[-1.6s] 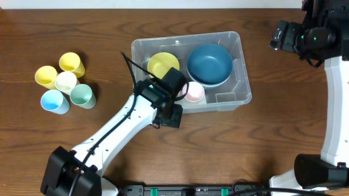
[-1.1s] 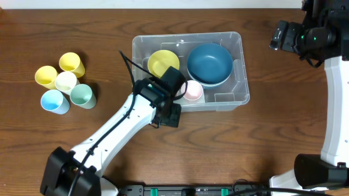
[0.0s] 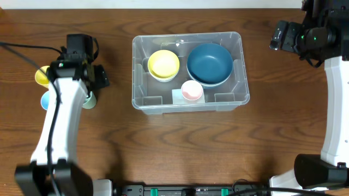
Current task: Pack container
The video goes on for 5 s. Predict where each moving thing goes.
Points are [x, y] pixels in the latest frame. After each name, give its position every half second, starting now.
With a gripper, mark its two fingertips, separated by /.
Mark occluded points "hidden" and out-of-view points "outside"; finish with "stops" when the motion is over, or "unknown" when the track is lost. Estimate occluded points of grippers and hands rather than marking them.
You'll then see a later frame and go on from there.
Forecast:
green cup: [83, 96] [85, 97] [88, 97] [88, 100] [99, 92] [144, 89] [174, 88] [176, 84] [180, 83] [190, 88] [192, 89]
robot's left gripper: [68, 87]/[97, 79] [82, 94]/[107, 90] [94, 94]/[104, 92] [98, 100]/[99, 100] [107, 79]/[107, 79] [171, 82]/[171, 82] [191, 84]/[192, 84] [186, 71]/[186, 72] [193, 78]/[194, 78] [194, 88]/[194, 89] [198, 94]/[198, 95]

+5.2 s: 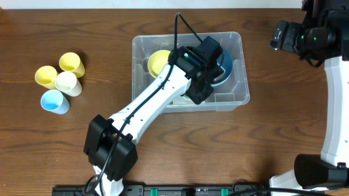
white cup: [69, 84] [69, 84] [69, 84] [69, 84] [69, 84] [69, 84] [79, 84] [94, 79] [123, 65] [179, 77] [193, 87]
robot's left gripper: [195, 90]/[202, 97] [178, 79]/[190, 89] [80, 49]/[106, 50] [65, 73]/[86, 68] [70, 81]/[88, 76] [72, 83]/[88, 80] [81, 85]/[82, 85] [106, 77]/[107, 77] [134, 62]/[135, 62] [193, 75]/[194, 75] [201, 91]/[201, 91]

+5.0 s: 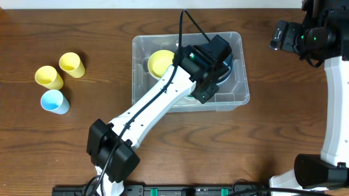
yellow cup: [72, 65] [72, 65] hidden [72, 65] [72, 65] [73, 66] [74, 69] [96, 71] [123, 72] [154, 78] [152, 92]
robot's left gripper: [201, 91]/[201, 91] [191, 83]/[207, 100] [151, 60]/[176, 73] [71, 50]/[101, 47] [69, 62]/[95, 58] [79, 65]/[95, 64] [87, 70]/[88, 70] [89, 71]/[89, 71] [115, 57]/[115, 57] [165, 81]/[165, 81] [160, 100]/[161, 100]

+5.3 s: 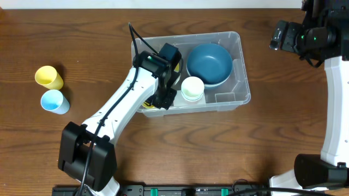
light blue cup: [55, 102] [55, 102] [55, 102] [55, 102] [55, 102] [55, 102] [62, 102] [73, 100] [103, 80] [144, 90] [152, 96]
robot's left gripper: [160, 104]/[160, 104] [157, 104]/[162, 107] [151, 96]/[157, 99] [109, 76]/[135, 79] [57, 84]/[86, 73] [53, 96]/[77, 83] [73, 99]/[74, 99] [82, 95]/[82, 95] [126, 75]/[127, 75] [161, 93]/[161, 94] [152, 97]/[168, 104]

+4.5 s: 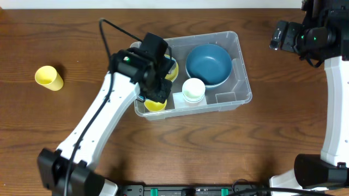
light blue cup: [147, 91] [152, 96] [155, 99] stops
yellow cup: [49, 78] [49, 78] [49, 78] [49, 78] [49, 78] [49, 78] [53, 78] [62, 82] [75, 54] [125, 74] [147, 87]
robot's left gripper: [161, 94]/[161, 95] [152, 97]/[169, 104] [133, 70]/[153, 75] [46, 52]/[73, 45] [45, 71]/[67, 63] [51, 72]/[72, 66] [65, 76]/[68, 75] [73, 80]/[74, 80] [95, 44]/[95, 44] [152, 70]/[152, 70] [155, 97]/[156, 97]

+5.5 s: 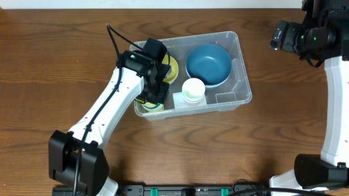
yellow cup: [154, 102] [154, 102] hidden hidden hidden hidden hidden hidden [152, 95] stops
robot's left gripper: [158, 99]/[159, 99] [158, 97]/[167, 101] [157, 99]/[167, 103] [168, 119]/[176, 125] [166, 121]/[174, 126] [167, 114]/[175, 120] [166, 111]/[178, 119] [152, 82]/[180, 97] [122, 79]/[155, 96] [62, 114]/[104, 120] [63, 119]/[102, 117]

